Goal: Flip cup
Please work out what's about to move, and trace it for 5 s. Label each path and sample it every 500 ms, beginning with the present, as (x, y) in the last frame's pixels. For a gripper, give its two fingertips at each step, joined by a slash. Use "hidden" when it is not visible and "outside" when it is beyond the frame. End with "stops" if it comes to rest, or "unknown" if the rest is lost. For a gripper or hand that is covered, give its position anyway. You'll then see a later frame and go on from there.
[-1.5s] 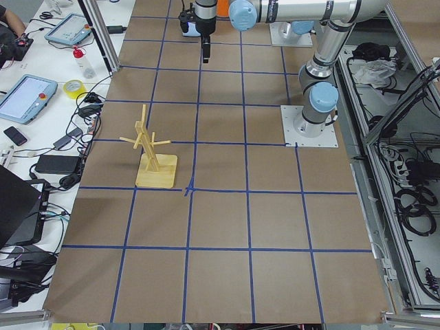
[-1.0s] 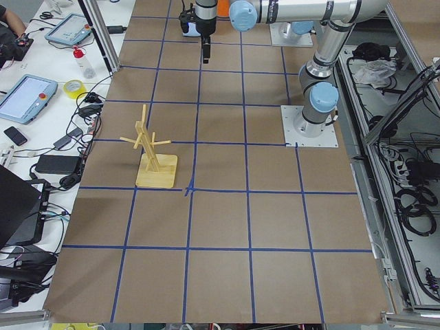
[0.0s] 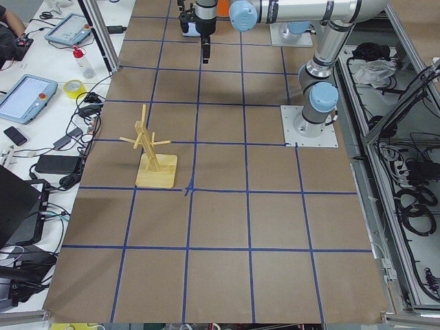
light blue cup: (192, 30) (192, 30) (192, 30) (192, 30) (192, 30) (192, 29) (192, 29) (191, 27) (191, 39) (192, 52) (192, 66)
robot's left gripper: (205, 64)/(204, 50) (205, 66)/(203, 51) (202, 63)/(201, 49) (204, 62)/(203, 48) (204, 61)/(202, 47) (203, 63)/(202, 49) (204, 58)/(203, 44) (207, 50)/(206, 35) (206, 53)/(206, 38) (208, 59)/(207, 45) (211, 65)/(210, 52)
robot's right gripper: (183, 10)/(185, 0) (181, 20)/(184, 11) (184, 26)/(187, 18) (185, 31)/(187, 23) (186, 34)/(187, 26) (187, 37)/(188, 29) (187, 36)/(188, 29) (184, 35)/(184, 28) (191, 53)/(188, 46) (195, 70)/(188, 62) (197, 76)/(187, 70)

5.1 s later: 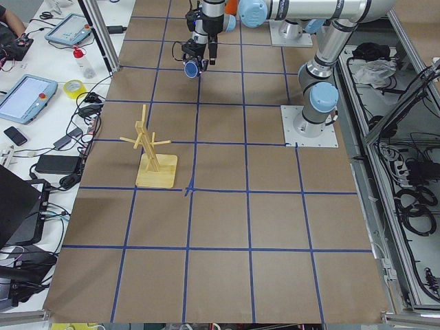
light blue cup: (192, 68) (195, 71) (197, 74) stops
robot's left gripper: (212, 65)/(211, 52) (212, 67)/(211, 54) (212, 68)/(211, 55) (210, 67)/(209, 54) (207, 68)/(206, 55) (204, 71)/(204, 58) (195, 75)/(195, 61) (186, 79)/(186, 63) (190, 79)/(191, 64) (193, 78)/(194, 63) (195, 78)/(196, 65)
robot's right gripper: (198, 77)/(187, 70) (203, 81)/(191, 76) (204, 81)/(192, 77) (204, 82)/(191, 79) (205, 80)/(190, 76) (206, 64)/(192, 57) (209, 30)/(198, 21) (211, 3)/outside outside outside outside

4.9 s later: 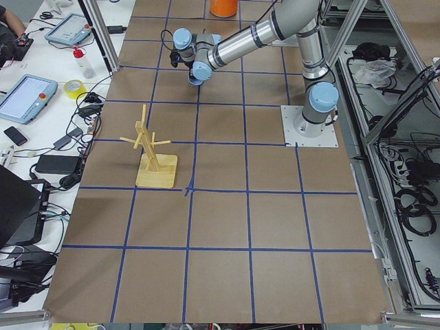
light blue cup: (196, 76) (194, 76) (192, 76) (192, 76) (192, 76) (193, 77) (195, 77) (195, 78) (192, 77) (188, 77) (175, 77)
robot's left gripper: (195, 78)/(196, 64) (194, 74)/(193, 66) (184, 69)/(184, 68) (182, 69)/(182, 68) (181, 73)/(183, 60) (181, 78)/(188, 65) (187, 79)/(192, 68) (190, 74)/(191, 71) (188, 75)/(189, 72) (185, 71)/(185, 70) (173, 70)/(174, 69)

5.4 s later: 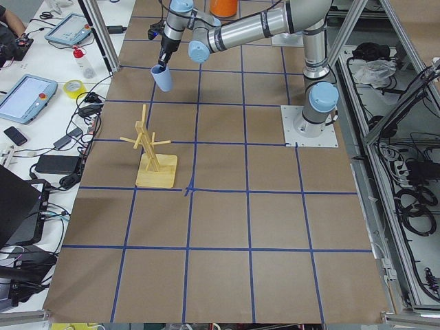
light blue cup: (162, 78) (163, 91) (164, 104) (166, 111) (169, 112) stops
robot's left gripper: (158, 73)/(158, 73) (153, 89)/(154, 88) (162, 100)/(163, 99) (166, 104)/(166, 103) (167, 105)/(167, 104) (168, 107)/(172, 99) (169, 97)/(174, 82) (181, 80)/(184, 65) (190, 67)/(192, 53) (196, 65)/(199, 51) (200, 65)/(201, 51)

